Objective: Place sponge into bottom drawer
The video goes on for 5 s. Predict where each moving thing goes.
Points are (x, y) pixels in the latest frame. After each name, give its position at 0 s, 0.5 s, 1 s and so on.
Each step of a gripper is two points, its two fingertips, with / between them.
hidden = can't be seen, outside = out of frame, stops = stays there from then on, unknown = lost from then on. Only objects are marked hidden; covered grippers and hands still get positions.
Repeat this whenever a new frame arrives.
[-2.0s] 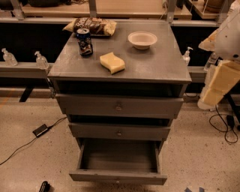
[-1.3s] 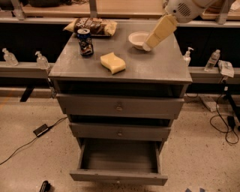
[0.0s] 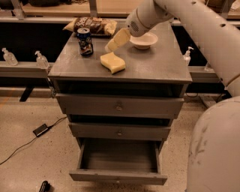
yellow sponge: (113, 63) (113, 63) (113, 62) (114, 62) (115, 63) (120, 64) (117, 57) (114, 49) (116, 59) (119, 73) (121, 83)
robot gripper with yellow fingers: (107, 50)/(113, 44) (100, 63)/(106, 54) (99, 64)/(103, 57) (101, 63)/(103, 57) (103, 64)/(104, 58) (108, 65)/(109, 59) (104, 58)/(104, 52) (100, 51)/(99, 44) (102, 62)/(101, 55) (105, 77)/(104, 70) (107, 88)/(105, 81)

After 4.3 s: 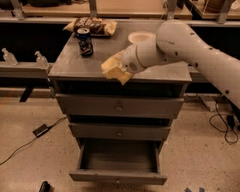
yellow sponge: (119, 70) (120, 79) (121, 89) (123, 98) (125, 104) (129, 110) (136, 120) (149, 136) (153, 142) (152, 143) (143, 155)
robot gripper with yellow fingers: (104, 74)/(103, 67) (106, 84)/(105, 78) (108, 95)/(106, 89) (109, 106)/(107, 100) (111, 113)/(109, 107) (116, 119)/(113, 113) (125, 128)/(122, 123) (138, 142)/(136, 138) (142, 148)/(140, 143) (141, 148)/(139, 143) (133, 159)/(132, 155)

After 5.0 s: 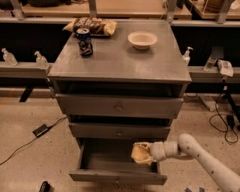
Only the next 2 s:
yellow sponge: (143, 155) (138, 161) (135, 159) (133, 158) (131, 157)
robot gripper with yellow fingers: (133, 159)/(132, 155) (129, 165)/(128, 161) (127, 163)/(126, 159) (125, 161)/(124, 157) (124, 160)/(123, 155)

